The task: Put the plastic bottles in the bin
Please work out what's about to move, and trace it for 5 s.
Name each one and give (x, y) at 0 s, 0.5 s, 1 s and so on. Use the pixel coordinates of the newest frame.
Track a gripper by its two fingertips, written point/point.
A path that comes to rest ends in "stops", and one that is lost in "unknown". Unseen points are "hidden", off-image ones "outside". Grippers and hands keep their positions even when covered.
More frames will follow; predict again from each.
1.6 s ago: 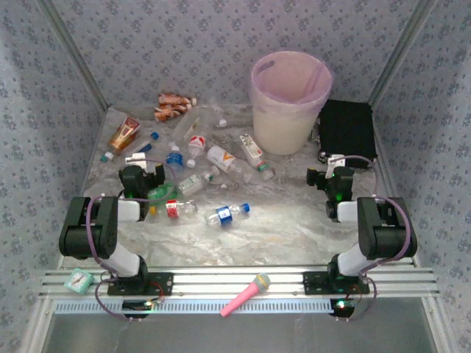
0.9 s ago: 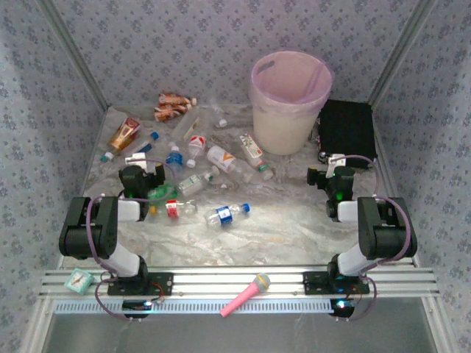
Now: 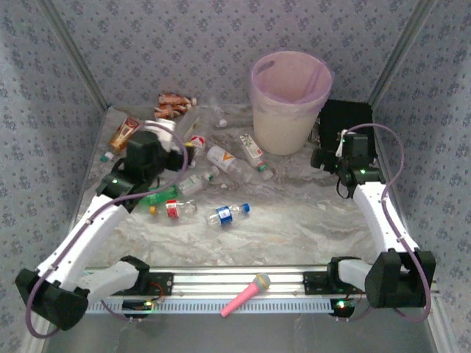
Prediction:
water bottle with blue cap and label: (227, 215) (227, 213) (227, 211) (230, 198) (237, 167) (239, 162) (246, 155) (260, 123) (284, 83) (288, 89) hidden
white bin with pink liner: (289, 101) (289, 101) (289, 101) (289, 101) (289, 101) (289, 101) (289, 101) (289, 101) (289, 101) (290, 105) (291, 113)
robot's left gripper: (159, 139)/(187, 145) (208, 207)/(228, 223) (213, 215)/(229, 227) (216, 206)/(228, 213) (231, 177)/(242, 182) (235, 174)/(246, 177) (238, 171)/(251, 175) (200, 153)/(220, 156) (134, 145)/(157, 136) (108, 136)/(132, 126) (100, 132)/(124, 124)
robot's right gripper: (318, 156)/(344, 162) (302, 169)/(328, 175) (299, 169)/(322, 176) (273, 174)/(292, 179) (242, 168)/(257, 172) (236, 159)/(250, 163) (234, 153)/(245, 155) (255, 113)/(267, 113) (279, 57)/(293, 59) (275, 99)/(287, 100) (276, 125)/(289, 124)

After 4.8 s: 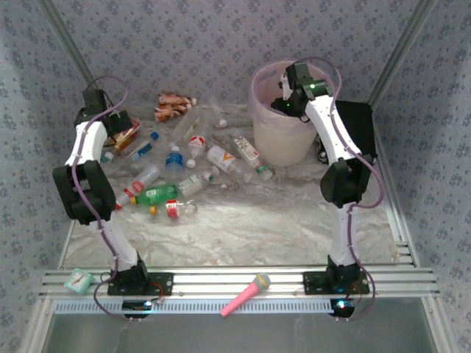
gold and red tea bottle: (123, 136) (123, 136) (123, 136) (122, 136) (121, 131) (127, 111) (186, 119) (223, 124) (229, 121) (264, 98) (289, 88)
white bin with pink liner: (291, 111) (291, 115) (291, 119) stops
robot's left gripper: (101, 134)/(124, 124) (102, 128)/(127, 123) (108, 130)/(132, 129) (111, 138)/(132, 137) (113, 139)/(127, 138) (120, 99)/(135, 97) (216, 128)/(224, 130) (225, 125)/(232, 128) (224, 123)/(235, 127) (196, 125)/(213, 127) (156, 125)/(179, 118)
robot's right gripper: (275, 116)/(288, 115) (280, 126)/(295, 125) (274, 121)/(298, 120) (286, 99)/(312, 97) (287, 104)/(312, 102) (268, 107)/(291, 103) (227, 112)/(247, 107) (217, 109)/(235, 108) (219, 105)/(232, 105) (254, 79)/(270, 77) (290, 67)/(309, 69)

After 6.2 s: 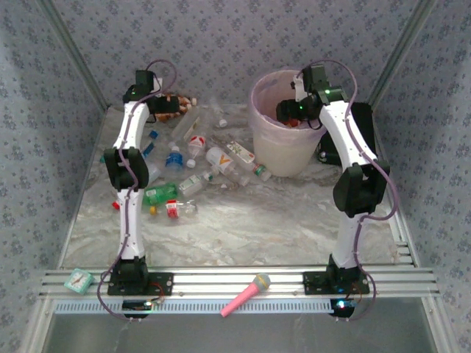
brown coffee bottle: (171, 112) (175, 112) (179, 112) (183, 113) (186, 114) (188, 115) (187, 102) (186, 89) (189, 87) (201, 101) (212, 115)
clear square bottle with pale label: (185, 126) (186, 126) (186, 126) (187, 127) (190, 128) (194, 129) (193, 132) (192, 134) stops
robot's left gripper: (151, 108)/(173, 107) (153, 109)/(174, 110) (157, 110)/(175, 108) (170, 124)/(186, 122) (170, 108)/(189, 108) (177, 118)/(194, 119) (179, 121)/(190, 122) (177, 104)/(187, 105) (180, 109)/(190, 108) (202, 134)/(211, 136) (212, 137)/(220, 139)
robot's right gripper: (281, 115)/(302, 114) (282, 112)/(308, 111) (293, 117)/(321, 115) (297, 117)/(325, 116) (299, 117)/(327, 116) (300, 118)/(328, 116) (301, 119)/(329, 118) (299, 114)/(326, 115) (270, 107)/(295, 106) (235, 110)/(257, 109) (212, 119)/(231, 119)

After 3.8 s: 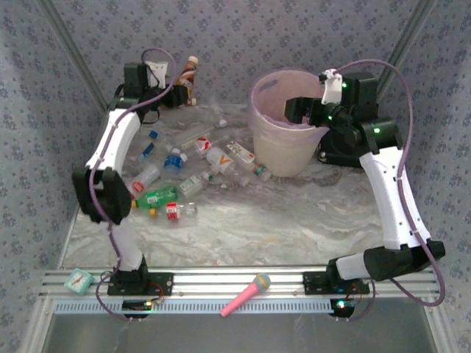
brown coffee bottle: (185, 82) (196, 95) (208, 109) (219, 123) (247, 110) (274, 98) (301, 85) (298, 95) (297, 113) hidden hidden
robot's left gripper: (176, 93)/(187, 93) (196, 131)/(206, 132) (210, 138)/(219, 140) (213, 137)/(221, 139) (213, 135)/(225, 138) (192, 133)/(209, 128) (181, 145)/(195, 129) (181, 141)/(194, 124) (176, 133)/(186, 114) (173, 123)/(179, 104) (161, 115)/(165, 96)
robot's right gripper: (287, 106)/(313, 108) (242, 107)/(265, 106) (217, 116)/(236, 116) (215, 118)/(227, 118) (218, 114)/(226, 114) (244, 90)/(252, 90) (299, 76)/(309, 76) (295, 96)/(304, 96) (286, 116)/(295, 115) (280, 129)/(298, 126) (282, 126)/(300, 122)

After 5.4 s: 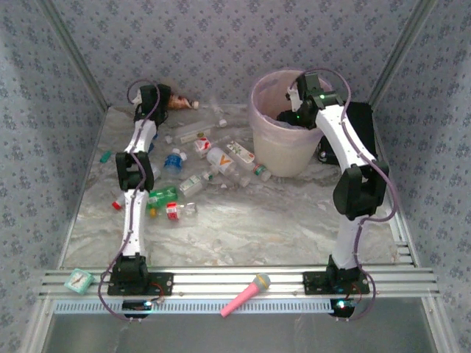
brown coffee bottle: (178, 102) (178, 104) (178, 106) (169, 96) (188, 119) (200, 129) (209, 134) (218, 139) (224, 133) (246, 113) (280, 101)
robot's left gripper: (162, 108)/(165, 91) (163, 107)/(164, 96) (163, 111)/(164, 101) (148, 96)/(146, 87) (171, 112)/(170, 104) (190, 126)/(192, 120) (197, 131)/(199, 125) (203, 126)/(205, 120) (202, 128)/(206, 120) (189, 144)/(206, 135) (186, 161)/(206, 155)
robot's right gripper: (283, 127)/(302, 124) (285, 120)/(305, 117) (286, 109)/(313, 105) (278, 107)/(306, 100) (234, 129)/(255, 116) (204, 145)/(221, 135) (204, 146)/(219, 139) (207, 147)/(220, 141) (208, 147)/(219, 142) (233, 120)/(246, 114) (288, 89)/(303, 89)

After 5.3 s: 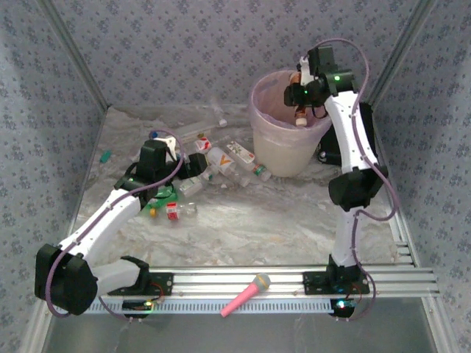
brown coffee bottle: (298, 99) (291, 114) (288, 124) hidden (292, 124) hidden hidden hidden hidden hidden hidden
clear unlabeled bottle: (216, 112) (216, 112) (216, 112) (216, 112) (216, 112) (214, 112) (210, 114) hidden (194, 105) (196, 123) (203, 142)
clear square bottle with pale label: (191, 132) (191, 132) (191, 132) (191, 132) (191, 133) (193, 136) (195, 141) stops
robot's left gripper: (183, 165)/(204, 160) (183, 152)/(205, 148) (185, 125)/(210, 122) (196, 110)/(219, 107) (200, 117)/(222, 113) (205, 116)/(221, 113) (197, 124)/(209, 120) (197, 126)/(204, 125) (190, 105)/(197, 104) (193, 145)/(199, 144) (198, 158)/(204, 161)
robot's right gripper: (289, 100)/(303, 100) (285, 124)/(298, 124) (282, 138)/(298, 137) (283, 122)/(309, 119) (283, 113)/(311, 108) (275, 113)/(302, 107) (275, 113)/(302, 107) (275, 114)/(302, 108) (275, 112)/(302, 107) (238, 122)/(262, 118) (204, 131)/(226, 128)

